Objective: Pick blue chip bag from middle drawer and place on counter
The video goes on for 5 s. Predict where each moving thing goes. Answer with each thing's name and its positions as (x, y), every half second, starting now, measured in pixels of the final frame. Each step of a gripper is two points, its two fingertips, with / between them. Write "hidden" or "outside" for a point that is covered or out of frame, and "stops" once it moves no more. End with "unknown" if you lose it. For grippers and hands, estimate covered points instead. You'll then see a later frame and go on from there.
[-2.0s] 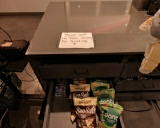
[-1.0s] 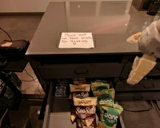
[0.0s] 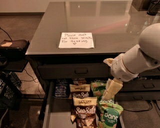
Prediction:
robot gripper: (104, 99)/(104, 61) (98, 104)/(98, 68) (88, 106)/(90, 74) (79, 107)/(83, 78) (73, 108)/(78, 80) (68, 109)/(73, 82) (62, 109)/(68, 83) (62, 110)/(67, 84) (60, 110)/(64, 85) (58, 107)/(61, 86) (57, 103)/(59, 86)

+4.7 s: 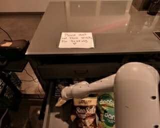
robot gripper: (57, 106)/(59, 86) (57, 102)/(59, 86) (57, 98)/(58, 86) (57, 97)/(59, 87) (58, 97)/(60, 87) (59, 98)/(61, 88) (60, 98)/(61, 88) (60, 97)/(62, 90) (60, 95)/(62, 91) (61, 94)/(62, 90) (60, 94)/(62, 89)

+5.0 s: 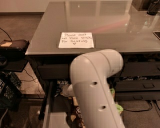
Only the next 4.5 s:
blue Kettle chip bag: (62, 87) (61, 88) (59, 89) (58, 91) (58, 91) (59, 91) (60, 90) (64, 87) (67, 85) (68, 84)
robot gripper: (60, 94)/(62, 89) (59, 94)/(60, 89) (57, 96)/(58, 91) (57, 98)/(57, 93) (57, 99)/(58, 93) (58, 98)/(58, 92) (58, 97)/(59, 91) (63, 95)/(64, 89) (65, 94)/(66, 87) (67, 94)/(68, 87)

